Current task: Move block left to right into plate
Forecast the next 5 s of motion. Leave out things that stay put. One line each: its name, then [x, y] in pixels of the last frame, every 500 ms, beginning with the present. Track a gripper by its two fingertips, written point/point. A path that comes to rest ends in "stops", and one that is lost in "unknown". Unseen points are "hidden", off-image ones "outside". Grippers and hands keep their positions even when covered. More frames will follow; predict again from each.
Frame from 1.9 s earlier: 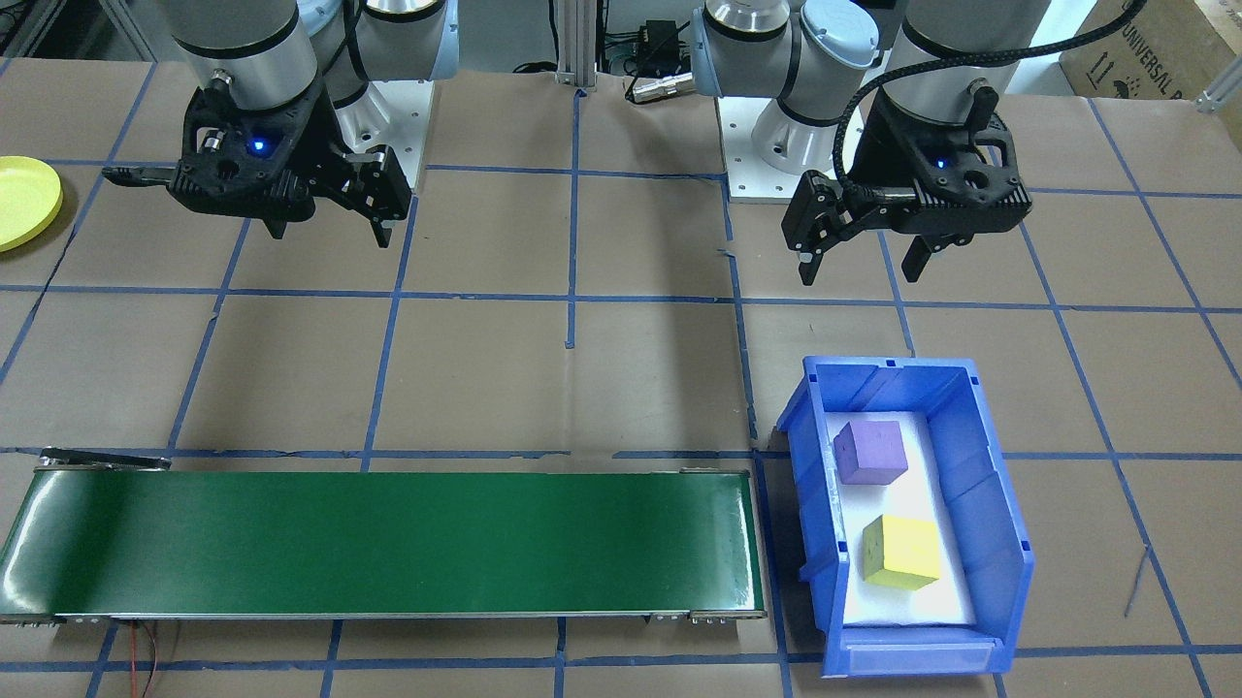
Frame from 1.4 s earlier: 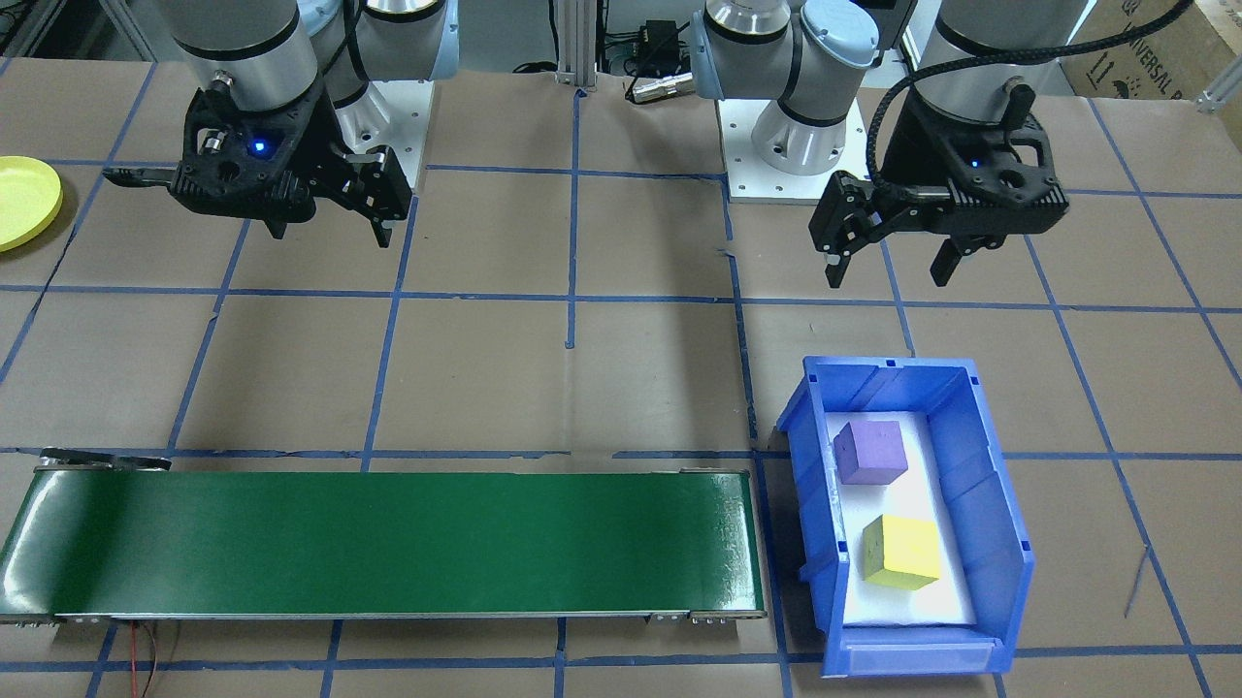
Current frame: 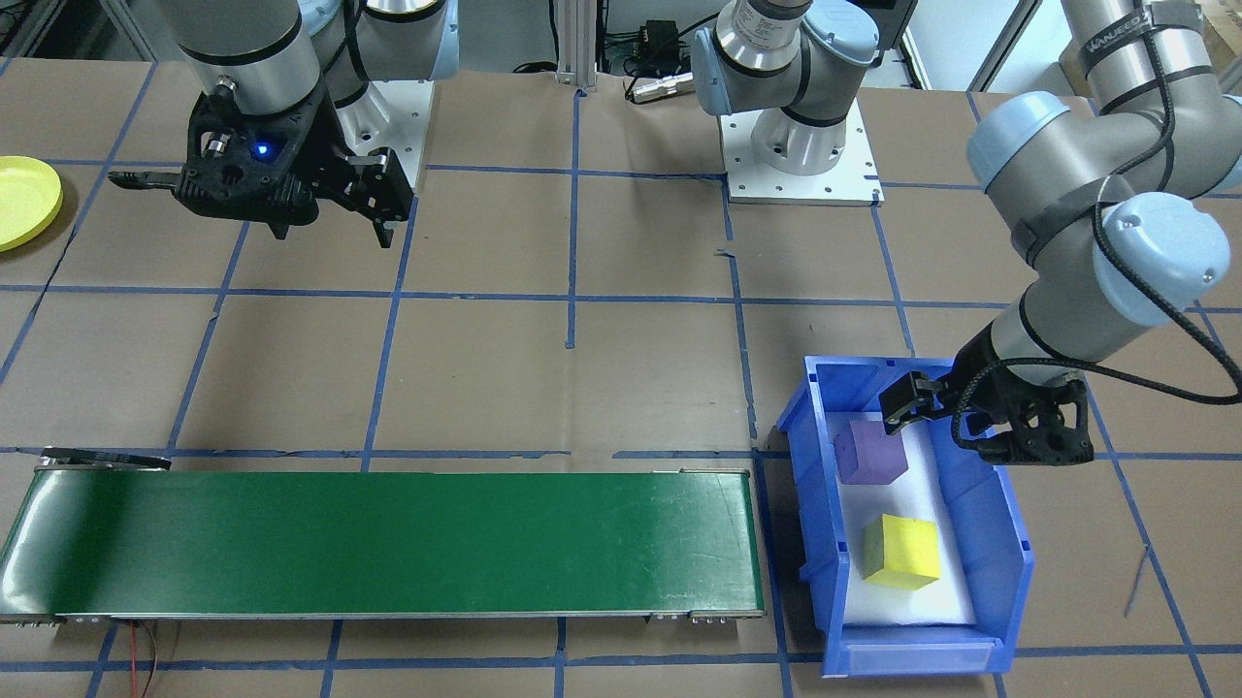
purple block: [869, 452] [869, 452] [869, 452] [875, 453] [885, 457] [842, 473] [787, 493] [738, 508] [704, 516] [670, 524] [639, 526]
robot's left gripper: [966, 430]/[888, 429] [918, 433]/[849, 433] [922, 454]/[852, 453] [899, 466]/[857, 465] [894, 472]/[884, 471] [922, 434]/[909, 432] [809, 443]/[796, 440] [751, 522]/[737, 518] [781, 530]/[700, 512] [855, 518]/[766, 506] [1062, 531]/[967, 515]

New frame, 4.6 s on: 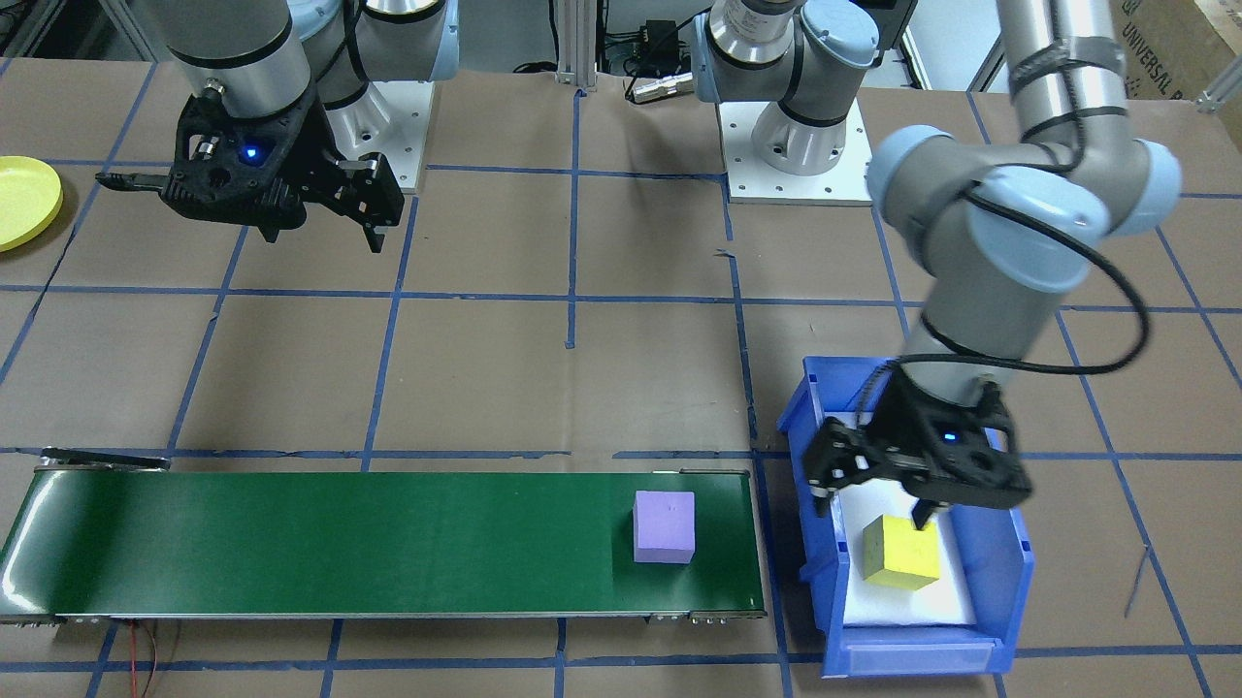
purple block: [664, 525] [633, 526] [603, 527] [573, 527] [540, 527] [508, 527] [477, 527] [446, 527] [415, 527] [384, 527] [352, 527]
yellow block: [900, 551] [900, 551] [900, 551] [900, 551] [900, 551] [900, 551] [910, 541] [924, 527] [863, 524] [777, 525] [744, 533]
robot's left gripper: [915, 522]/[824, 510] [1065, 530]/[971, 515] [1021, 538]/[935, 522] [984, 549]/[902, 532] [969, 566]/[891, 549] [944, 567]/[876, 553] [919, 565]/[894, 560] [953, 545]/[923, 538] [852, 508]/[820, 500] [782, 526]/[754, 518] [751, 549]/[724, 542]
robot's right gripper: [375, 245]/[278, 235] [374, 246]/[277, 235] [373, 246]/[276, 235] [374, 246]/[277, 235] [373, 246]/[277, 235] [366, 249]/[269, 238] [358, 295]/[265, 283] [376, 355]/[291, 344] [370, 379]/[285, 368] [320, 442]/[234, 432] [203, 506]/[125, 502]

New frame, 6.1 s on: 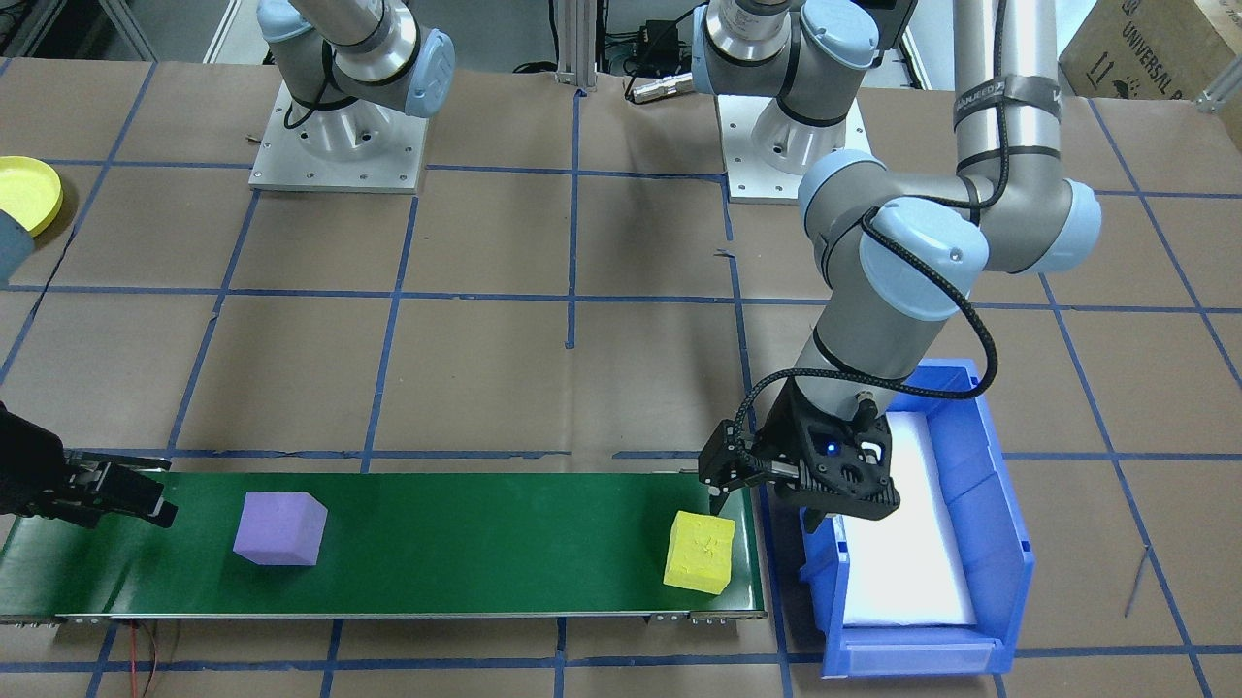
purple block: [279, 527] [250, 527] [218, 527] [186, 527] [165, 527] hidden hidden hidden hidden hidden hidden
yellow block: [699, 553] [671, 551] [638, 551] [606, 551] [574, 551] [541, 551] [507, 551] [475, 551] [449, 551] [423, 551] [394, 551]
robot's left gripper: [804, 525]/[717, 508] [925, 379]/[827, 368] [941, 269]/[846, 260] [939, 266]/[843, 255] [918, 282]/[825, 266] [926, 260]/[833, 249] [936, 233]/[844, 229] [937, 233]/[844, 231] [951, 232]/[858, 234] stops
robot's right gripper: [171, 519]/[102, 520] [150, 541]/[82, 533] [213, 541]/[143, 532] [227, 537]/[167, 531] [196, 535]/[168, 533] [104, 527]/[73, 526] outside outside outside outside outside

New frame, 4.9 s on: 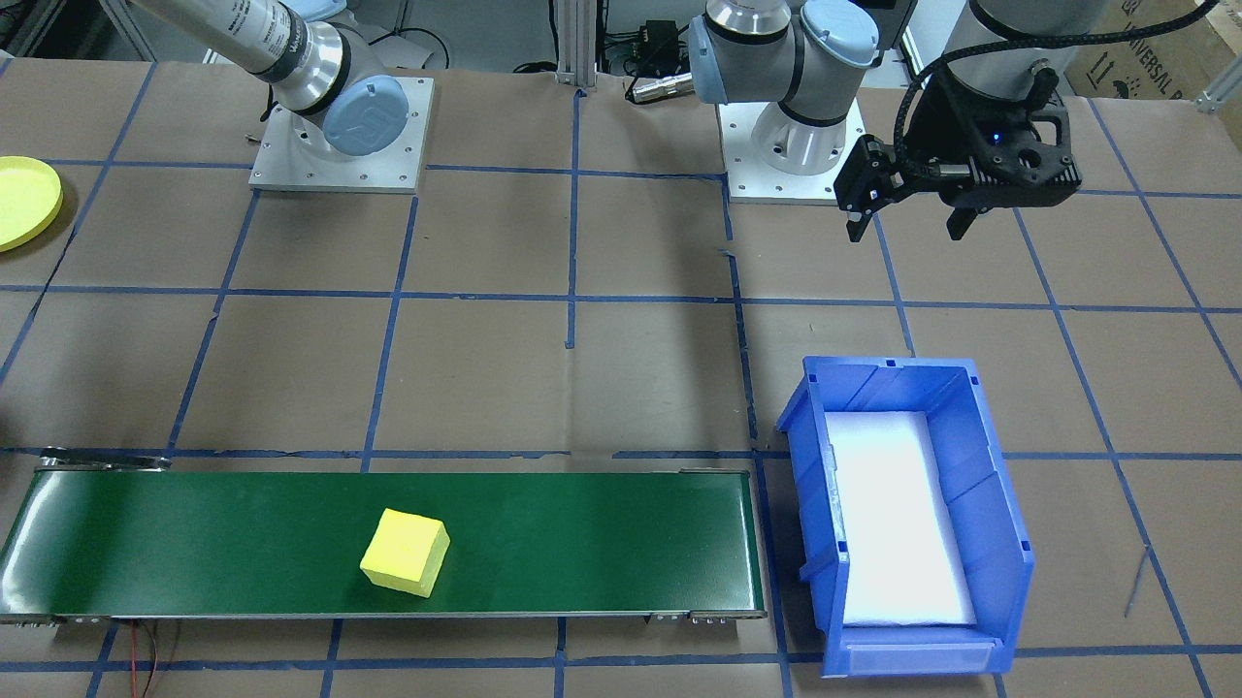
yellow block: [404, 551] [365, 552] [326, 553] [296, 553] [265, 553] [233, 553] [198, 549] [158, 540] [118, 532] hidden hidden
robot's right gripper: outside outside [52, 502]/outside [160, 536]/[77, 532] [212, 551]/[130, 542] [248, 558]/[170, 548] [256, 564]/[194, 558] [224, 564]/[188, 561] [135, 539]/[96, 537] outside outside

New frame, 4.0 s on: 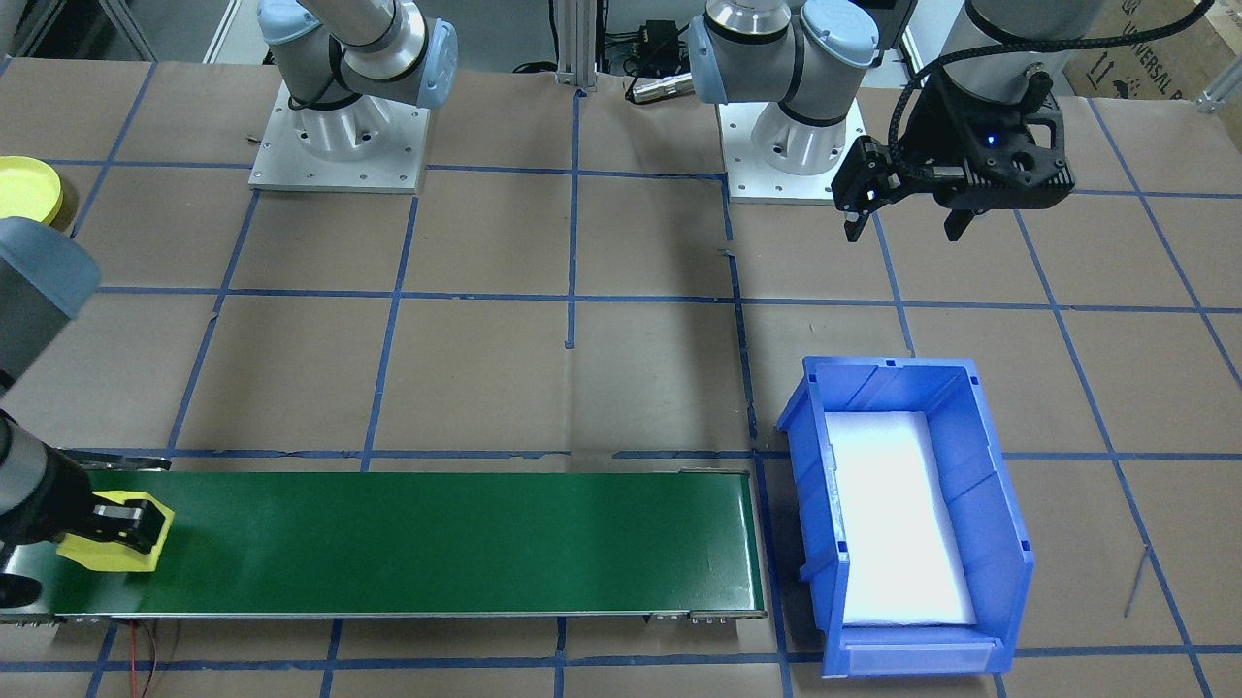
yellow block: [115, 531] hidden hidden hidden [2, 196] [2, 196] [2, 196] [2, 196] hidden hidden hidden
robot's right gripper: [121, 531]/[83, 530] outside outside outside outside outside outside outside outside [236, 229]/[136, 208] [393, 230]/[298, 210]

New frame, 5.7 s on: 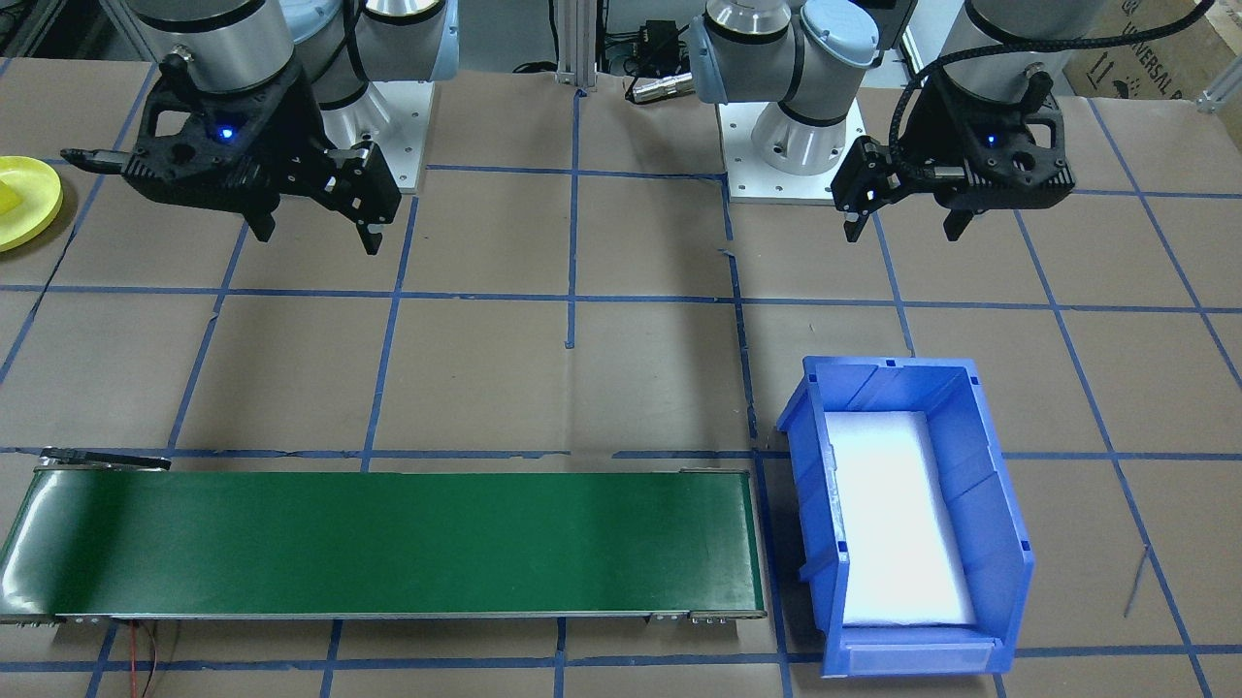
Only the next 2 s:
robot's right gripper: [352, 248]/[250, 237] [335, 244]/[232, 235] [336, 243]/[233, 234] [327, 245]/[224, 236] [315, 239]/[213, 229]

